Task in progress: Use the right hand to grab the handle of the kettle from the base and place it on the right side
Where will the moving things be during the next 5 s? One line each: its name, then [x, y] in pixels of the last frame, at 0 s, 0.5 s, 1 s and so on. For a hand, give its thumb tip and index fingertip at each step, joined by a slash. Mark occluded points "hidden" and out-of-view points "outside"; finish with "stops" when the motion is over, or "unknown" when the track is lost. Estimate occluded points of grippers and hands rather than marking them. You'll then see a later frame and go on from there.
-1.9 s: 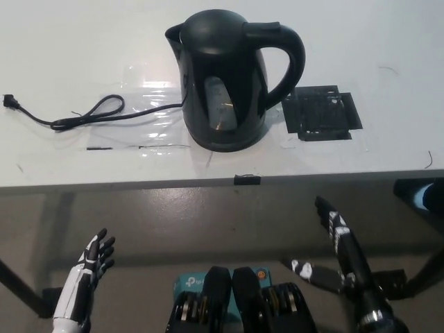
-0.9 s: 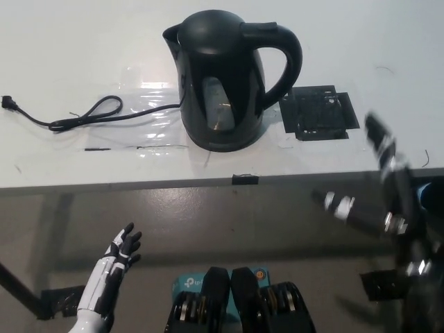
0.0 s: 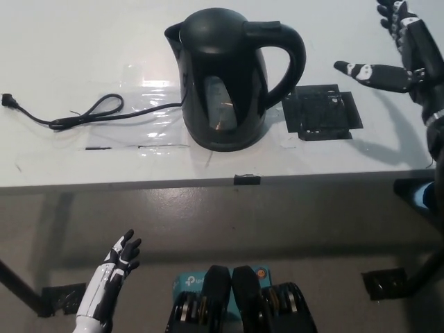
black electric kettle: [225, 78] [225, 78] [225, 78] [225, 78] [222, 77] [220, 76] [223, 75] [226, 70] [226, 62] [217, 37] [216, 8]
left hand: [129, 244]/[132, 232] [129, 242]/[132, 230] [129, 242]/[132, 230] [130, 240]/[133, 227] [127, 237]/[131, 223] [125, 234]/[130, 220] [123, 233]/[130, 219] [121, 231]/[128, 216] [119, 230]/[126, 215] stops
right hand: [336, 65]/[382, 0] [307, 65]/[348, 0] [293, 64]/[331, 0] [283, 59]/[316, 0] [266, 55]/[295, 0] [257, 48]/[276, 1] [261, 35]/[273, 3] [273, 27]/[281, 4] [280, 23]/[287, 2] [276, 2]/[286, 0] [277, 0]/[288, 0]

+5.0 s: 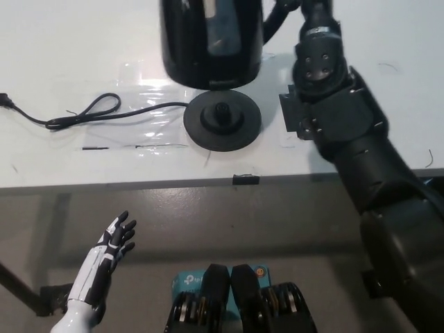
black electric kettle: [216, 8] [316, 1] [342, 7] [325, 30] [312, 44] [310, 46] [306, 44] stops
left hand: [120, 228]/[126, 213] [113, 229]/[120, 214] [106, 230]/[116, 217] [99, 234]/[112, 220] [97, 235]/[111, 222] [94, 235]/[108, 222] [90, 235]/[105, 222] [86, 235]/[102, 223] [85, 226]/[101, 214] [90, 195]/[107, 182] [96, 177]/[113, 164]
right hand: [277, 0]/[288, 0] [350, 0]/[363, 0] [375, 0]/[387, 0] [352, 2]/[366, 0] [337, 13]/[352, 0] [340, 38]/[359, 3] [336, 74]/[361, 15] [333, 44]/[363, 0] [411, 0]/[443, 0] [389, 122]/[441, 74] [358, 213]/[411, 136]

